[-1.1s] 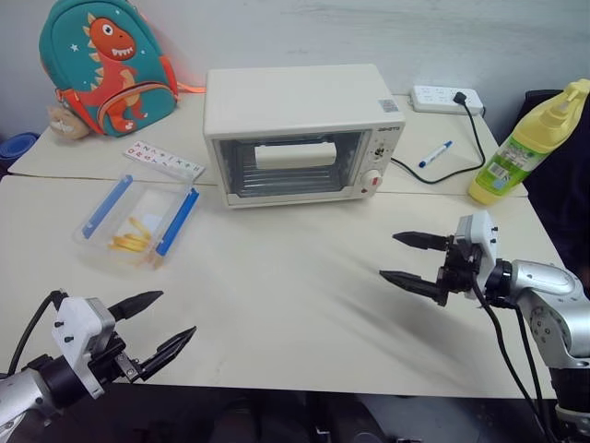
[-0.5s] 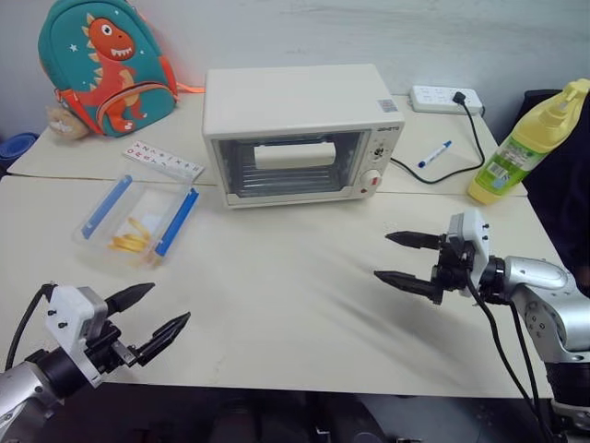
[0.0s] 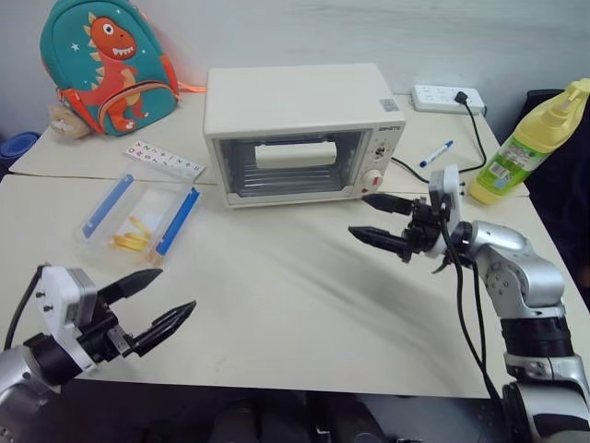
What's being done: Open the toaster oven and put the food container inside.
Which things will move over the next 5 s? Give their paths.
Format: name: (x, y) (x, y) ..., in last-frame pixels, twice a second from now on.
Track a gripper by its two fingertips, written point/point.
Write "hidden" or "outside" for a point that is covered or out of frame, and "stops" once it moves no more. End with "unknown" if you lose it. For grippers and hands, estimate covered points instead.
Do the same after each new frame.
glass toaster oven door with white handle: (290, 166) (282, 162) (278, 174) (274, 199) (284, 216) (287, 232) stops
clear food container with blue clips and fries: (136, 221) (129, 221) (126, 222) (118, 224) (127, 221) (127, 221) (127, 221) (128, 220) (130, 217) (122, 209) (169, 214)
left gripper: (162, 270)/(196, 302) (163, 214)/(196, 258) (174, 189)/(200, 221) (219, 155)/(219, 160) (233, 217)/(233, 221) (231, 269)/(232, 271) (119, 281)/(148, 285) (96, 244)/(98, 251) (103, 236)/(99, 248) (97, 245)/(100, 255) (134, 231)/(136, 241)
right gripper: (361, 197)/(348, 229) (327, 159)/(310, 188) (313, 170)/(302, 205) (307, 207)/(302, 246) (359, 238)/(348, 280) (381, 190)/(373, 241) (345, 193)/(346, 240) (334, 196)/(339, 243) (338, 202)/(341, 249) (347, 202)/(348, 249) (360, 208)/(359, 255)

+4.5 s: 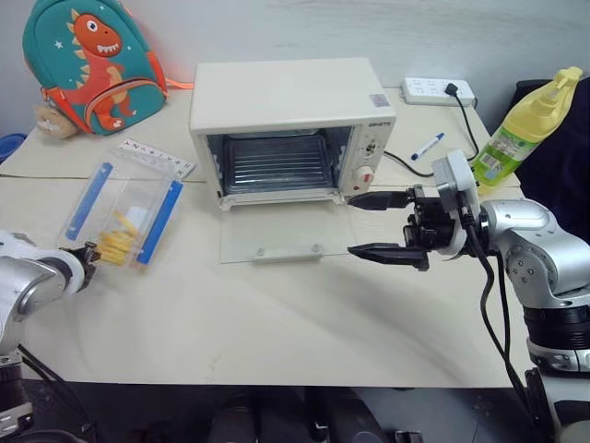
glass toaster oven door with white handle: (287, 232) (287, 232) (287, 232) (287, 232) (290, 232) (293, 232) (291, 232) (287, 232) (286, 230) (286, 227) (286, 214)
clear food container with blue clips and fries: (122, 209) (169, 214) (216, 219) (256, 217) (267, 216) (278, 216) (283, 202) (284, 174) (280, 166) stops
left gripper: (97, 245)/(100, 255) (134, 231)/(136, 241) (171, 218)/(172, 226) (203, 212)/(204, 220) (206, 242)/(207, 248) (210, 273)/(211, 276) (243, 254)/(244, 257) (255, 214)/(256, 216) (231, 200)/(236, 211) (176, 192)/(189, 225) (124, 183)/(145, 230)
right gripper: (347, 202)/(348, 249) (360, 208)/(359, 255) (374, 213)/(370, 260) (380, 224)/(374, 267) (368, 244)/(365, 269) (356, 264)/(355, 271) (324, 247)/(323, 250) (315, 202)/(315, 205) (322, 196)/(321, 199) (334, 219)/(333, 222) (357, 214)/(353, 222)

